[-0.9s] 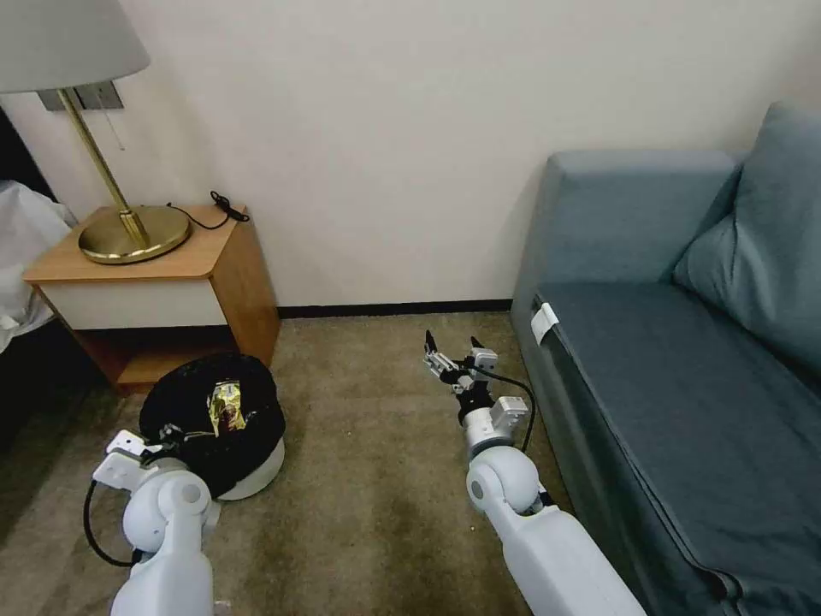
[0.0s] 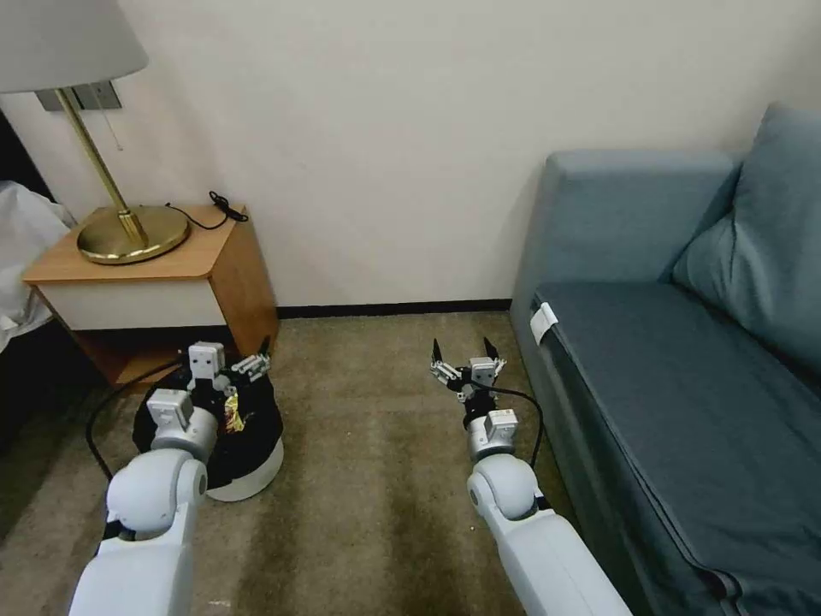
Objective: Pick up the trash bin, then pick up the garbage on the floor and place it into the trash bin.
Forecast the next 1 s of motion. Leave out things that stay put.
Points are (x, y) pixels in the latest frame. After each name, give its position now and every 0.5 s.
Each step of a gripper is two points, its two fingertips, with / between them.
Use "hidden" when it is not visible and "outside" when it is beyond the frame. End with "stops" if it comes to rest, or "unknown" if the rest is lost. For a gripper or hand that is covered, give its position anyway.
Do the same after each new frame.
robot's left gripper: (216, 341)/(270, 344) (243, 356)/(294, 358) (241, 358)/(293, 359)

